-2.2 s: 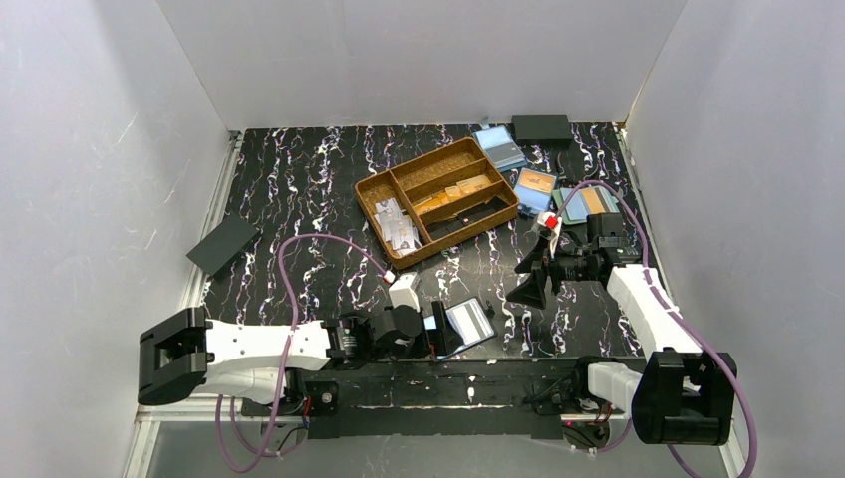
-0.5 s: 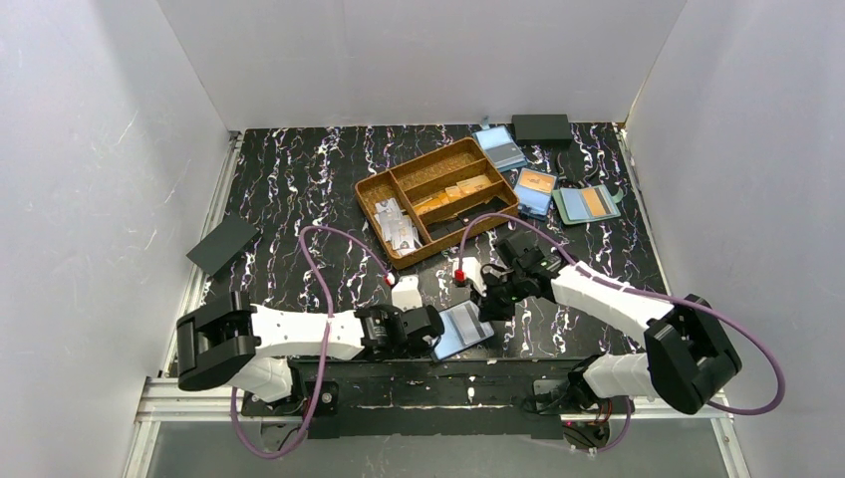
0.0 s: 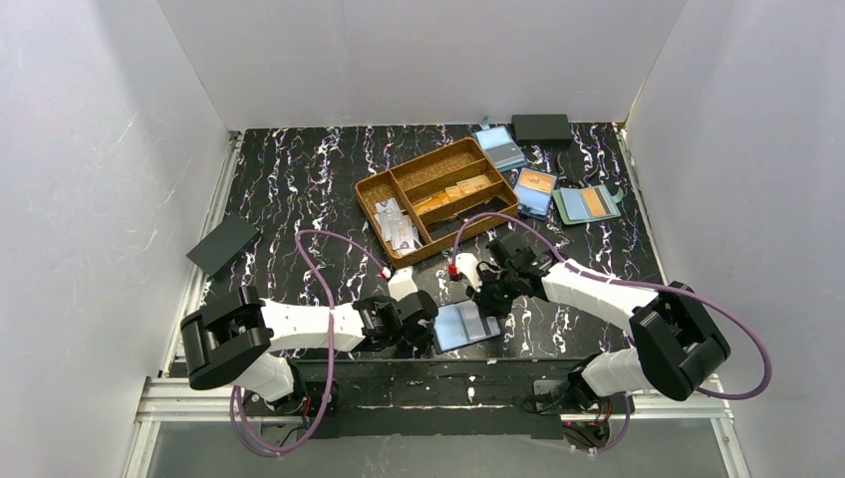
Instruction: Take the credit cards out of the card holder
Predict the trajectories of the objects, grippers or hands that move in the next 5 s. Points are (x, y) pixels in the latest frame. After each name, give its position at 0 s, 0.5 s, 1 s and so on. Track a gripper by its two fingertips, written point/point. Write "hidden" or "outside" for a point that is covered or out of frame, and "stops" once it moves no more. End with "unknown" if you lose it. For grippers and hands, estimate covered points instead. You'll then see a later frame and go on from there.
robot's left gripper: (431, 332)/(434, 331) (429, 316)/(434, 315) (429, 318)/(444, 317) (440, 325)/(453, 324) (446, 325)/(458, 325) (450, 327)/(462, 327) (456, 326)/(468, 326) (463, 326)/(475, 326) (458, 327)/(464, 326) (457, 324)/(463, 324) (465, 319)/(470, 319)
robot's right gripper: (480, 315)/(481, 313) (488, 304)/(489, 301) (479, 302)/(483, 294) (479, 292)/(485, 287) (481, 300)/(486, 298) (480, 303)/(487, 301) (477, 303)/(484, 302) (473, 309)/(479, 309) (475, 306)/(482, 305) stops

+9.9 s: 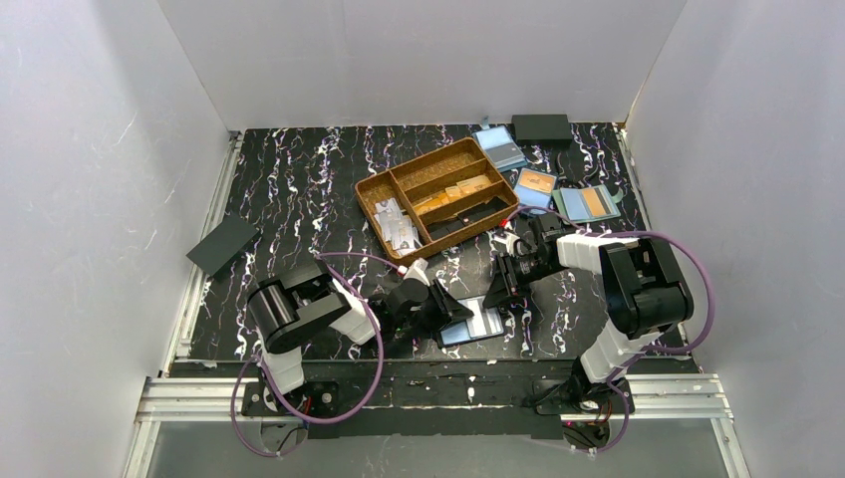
silver credit card with black stripe: (479, 317) (478, 318) (472, 318) (450, 323) (443, 325) (457, 317) (470, 308) (475, 305) (480, 307) (483, 300) (486, 291)
robot's left gripper: (469, 316)/(472, 314) (469, 316)/(469, 316) (462, 317)/(462, 317) (448, 319)/(448, 319) (435, 323)/(435, 323) (433, 319)/(433, 319) (457, 306)/(457, 306) (468, 300)/(468, 300) (463, 292)/(467, 296) (421, 296)/(436, 296) (424, 308)/(432, 291)
robot's right gripper: (482, 304)/(486, 305) (481, 305)/(485, 306) (479, 305)/(485, 307) (479, 305)/(485, 306) (479, 308)/(485, 308) (484, 305)/(484, 298) (495, 311)/(489, 294) (491, 306)/(484, 288) (482, 300)/(482, 300) (491, 299)/(491, 299) (495, 285)/(495, 285)

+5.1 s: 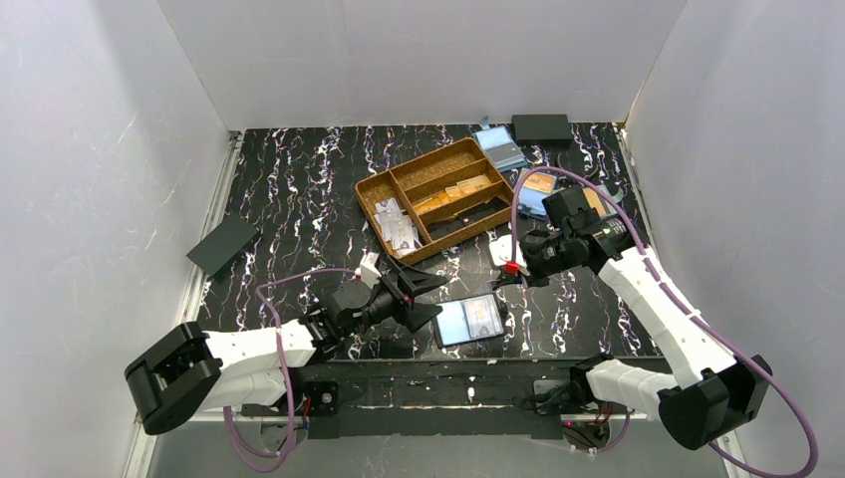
robot's left gripper: (441, 306)/(447, 281) (453, 304)/(456, 277) (480, 303)/(484, 277) (494, 292)/(495, 287) (501, 288)/(501, 288) (481, 302)/(481, 302) (477, 292)/(477, 292) (485, 281)/(485, 281) (436, 281)/(453, 305) (438, 258)/(457, 302) (466, 242)/(479, 272)
robot's right gripper: (497, 283)/(497, 283) (499, 286)/(499, 286) (497, 284)/(497, 284) (497, 288)/(497, 288) (506, 320)/(493, 278) (503, 296)/(506, 256) (494, 285)/(495, 269) (491, 287)/(491, 286) stops

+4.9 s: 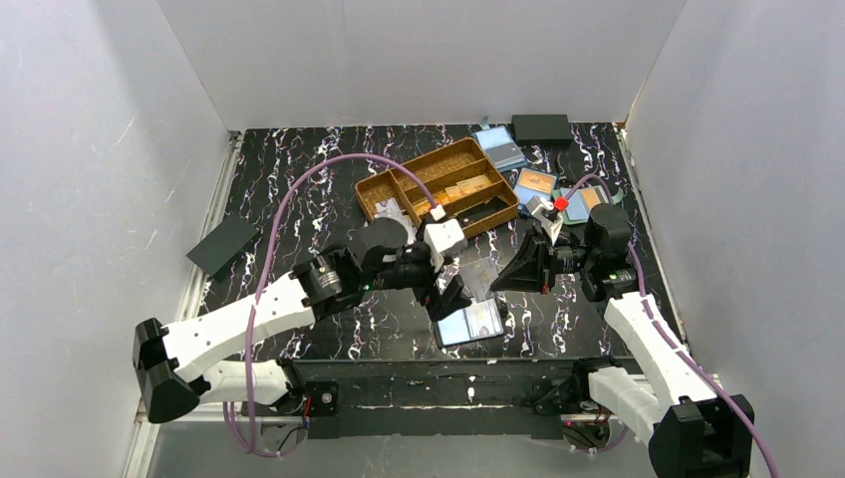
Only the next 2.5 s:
silver credit card with black stripe: (479, 280) (479, 280) (471, 273) (398, 222) stops
robot's left gripper: (455, 258)/(471, 297) (481, 260)/(484, 274) (476, 266)/(476, 266) (400, 219)/(400, 219) (403, 215)/(403, 215) (395, 218)/(395, 219)
robot's right gripper: (491, 284)/(491, 284) (492, 287)/(492, 287) (496, 298)/(488, 274) (500, 279)/(509, 255) (506, 285)/(515, 260) (506, 285)/(515, 260)

